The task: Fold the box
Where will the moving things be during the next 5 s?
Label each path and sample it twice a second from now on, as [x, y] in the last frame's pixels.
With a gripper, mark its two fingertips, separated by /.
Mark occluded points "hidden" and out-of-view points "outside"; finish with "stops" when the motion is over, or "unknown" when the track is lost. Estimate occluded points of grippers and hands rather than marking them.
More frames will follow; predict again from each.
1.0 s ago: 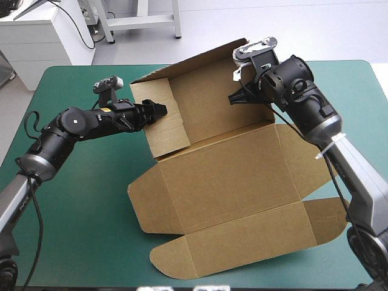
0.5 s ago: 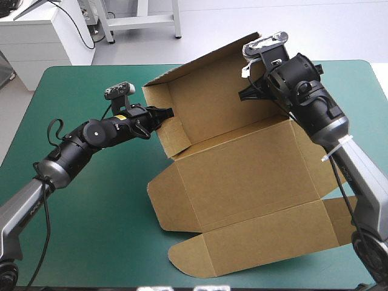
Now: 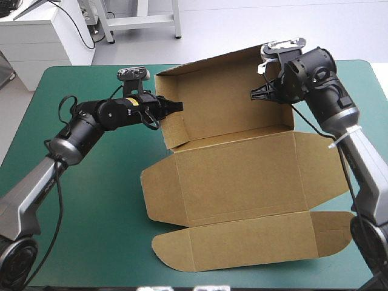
brown cardboard box: [241, 163] [234, 180] [229, 191] [227, 193] [224, 194] [224, 195] [224, 195] [224, 195] [232, 187] [251, 169] [273, 160]
left gripper: [160, 103]/[165, 105] [162, 121]/[167, 122] [163, 134]/[168, 134] [162, 138]/[167, 139] [160, 143]/[166, 143] [157, 115]/[166, 116] [127, 122]/[136, 125] [105, 170]/[113, 174] [92, 205]/[99, 209] [89, 208]/[94, 211] [87, 209]/[92, 211]
right gripper: [280, 94]/[284, 93] [270, 116]/[275, 115] [263, 132]/[267, 130] [260, 136]/[265, 135] [257, 141]/[262, 139] [251, 124]/[259, 122] [253, 116]/[261, 114] [250, 124]/[259, 122] [257, 124]/[266, 121] [283, 107]/[290, 105] [298, 98]/[303, 96]

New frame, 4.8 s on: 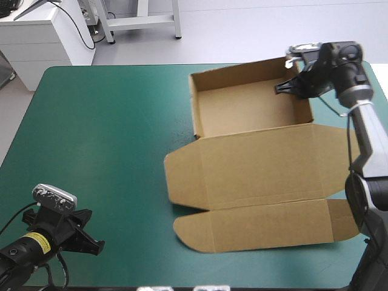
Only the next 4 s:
brown cardboard box: [262, 158] [288, 161] [315, 164] [341, 167] stops
left gripper: [87, 210]/[92, 212] [87, 208]/[92, 210] [88, 206]/[92, 208] [88, 204]/[93, 206] [86, 207]/[92, 209] [81, 210]/[86, 212] [70, 223]/[75, 226] [71, 224]/[77, 227] [74, 224]/[79, 227]
right gripper: [298, 98]/[303, 96] outside outside outside [359, 87]/[367, 84] [295, 140]/[301, 136] [321, 193]/[326, 190] [323, 214]/[329, 211] [324, 219]/[329, 216]

